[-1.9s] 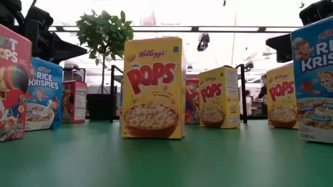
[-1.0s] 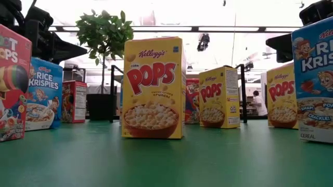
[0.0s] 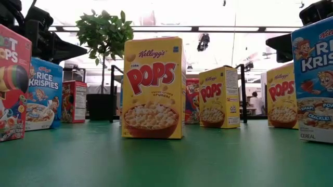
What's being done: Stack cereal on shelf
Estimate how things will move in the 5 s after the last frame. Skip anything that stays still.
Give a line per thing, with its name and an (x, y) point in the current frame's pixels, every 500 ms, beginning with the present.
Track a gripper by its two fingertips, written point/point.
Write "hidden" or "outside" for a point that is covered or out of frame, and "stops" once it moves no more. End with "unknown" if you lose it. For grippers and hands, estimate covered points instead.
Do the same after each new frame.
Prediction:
robot's left gripper: (85, 51)/(85, 51) (85, 51)/(85, 51) (85, 51)/(85, 51) (85, 36)/(85, 36) (81, 18)/(81, 18) (77, 9)/(77, 9) stops
robot's right gripper: (266, 53)/(266, 53) (266, 53)/(266, 53) (266, 53)/(266, 53) (264, 33)/(264, 33) (257, 18)/(257, 18) (234, 13)/(234, 13) (221, 36)/(221, 36) (212, 41)/(212, 41) (201, 47)/(201, 47) (186, 52)/(186, 52) (162, 43)/(162, 43)

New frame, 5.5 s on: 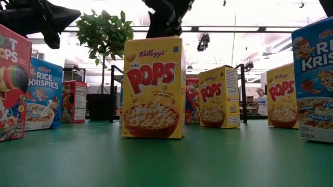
blue Rice Krispies box: (138, 100) (138, 100) (138, 100) (138, 100) (143, 75) (148, 50) (152, 25) (152, 51) hidden hidden hidden
robot's left gripper: (79, 12)/(79, 12) (79, 12)/(79, 12) (79, 13)/(79, 13) (79, 13)/(79, 13) (79, 13)/(79, 13) (79, 13)/(79, 13) (79, 12)/(79, 12) (79, 13)/(79, 13) (75, 5)/(75, 5) outside outside
robot's right gripper: (146, 45)/(150, 47) (133, 67)/(136, 69) (133, 71)/(137, 73) (133, 78)/(136, 78) (133, 77)/(134, 78) (137, 43)/(138, 47) (156, 10)/(159, 14) (162, 36)/(165, 37) (158, 45)/(160, 46) (155, 42)/(161, 45) (151, 13)/(155, 17)

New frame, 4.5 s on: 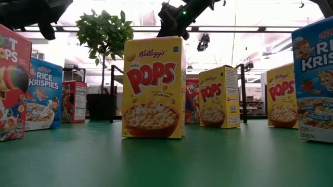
robot's right gripper: (155, 42)/(161, 45) (151, 13)/(155, 17) (164, 52)/(165, 52) (163, 55)/(163, 55) (165, 63)/(165, 63) (150, 68)/(150, 68) (150, 69)/(150, 69) (158, 65)/(158, 65) (167, 69)/(167, 69) (162, 73)/(163, 73) (153, 70)/(153, 70)

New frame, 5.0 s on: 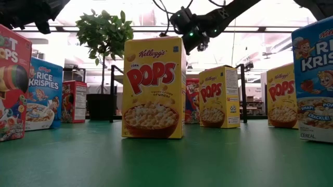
robot's right gripper: (153, 70)/(153, 70) (144, 64)/(144, 64) (145, 55)/(145, 55) (150, 50)/(150, 50) (146, 60)/(146, 60) (136, 74)/(136, 74) (133, 70)/(133, 70) (140, 71)/(140, 71) (142, 71)/(142, 71) (145, 75)/(145, 75) (147, 76)/(147, 76)

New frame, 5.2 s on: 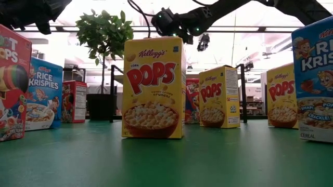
robot's right gripper: (145, 75)/(145, 75) (140, 63)/(140, 63) (139, 59)/(140, 59) (150, 50)/(150, 50) (163, 65)/(163, 65) (153, 68)/(153, 68) (156, 69)/(156, 69) (135, 67)/(135, 67) (138, 71)/(138, 71) (137, 71)/(138, 71) (135, 71)/(135, 71)

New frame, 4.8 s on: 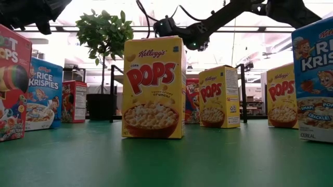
robot's right gripper: (134, 71)/(134, 71) (136, 71)/(136, 71) (140, 76)/(140, 76) (143, 75)/(143, 75) (143, 73)/(143, 73) (139, 66)/(139, 66) (138, 64)/(139, 64) (160, 51)/(160, 51) (156, 65)/(156, 65) (152, 63)/(152, 63) (152, 66)/(152, 66)

